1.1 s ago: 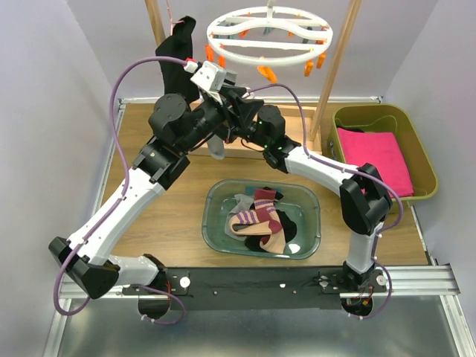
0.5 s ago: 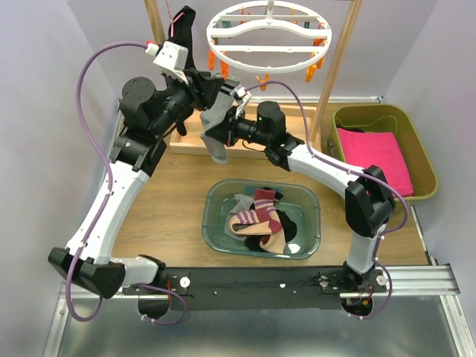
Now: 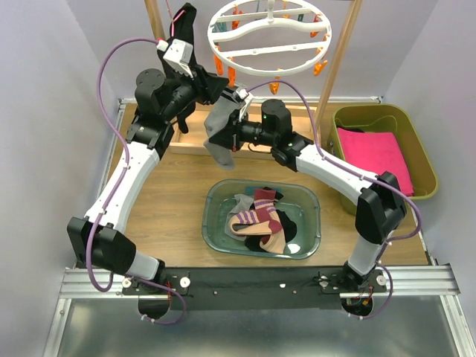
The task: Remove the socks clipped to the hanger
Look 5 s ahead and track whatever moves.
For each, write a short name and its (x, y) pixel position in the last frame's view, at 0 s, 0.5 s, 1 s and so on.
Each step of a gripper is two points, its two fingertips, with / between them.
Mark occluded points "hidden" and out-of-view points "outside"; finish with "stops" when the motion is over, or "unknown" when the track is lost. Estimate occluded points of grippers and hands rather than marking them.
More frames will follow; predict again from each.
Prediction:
grey sock: (222, 128) (225, 136) (230, 137) (231, 138) (239, 150) (254, 171) (272, 197) (280, 212) (282, 215) (283, 215) (290, 219)
robot's left gripper: (216, 74)/(227, 78) (226, 74)/(237, 79) (234, 74)/(242, 81) (240, 73)/(247, 80) (248, 75)/(250, 77) (251, 76)/(253, 78) (247, 74)/(250, 76) (246, 74)/(251, 76) (240, 69)/(256, 76) (221, 70)/(245, 77) (221, 116)/(244, 125)
robot's right gripper: (209, 140)/(209, 140) (213, 152)/(213, 152) (219, 152)/(219, 152) (220, 153)/(220, 153) (226, 158)/(226, 158) (242, 176)/(242, 176) (264, 197)/(264, 197) (273, 212)/(273, 212) (275, 209)/(275, 209) (271, 209)/(279, 207) (277, 199)/(296, 200)

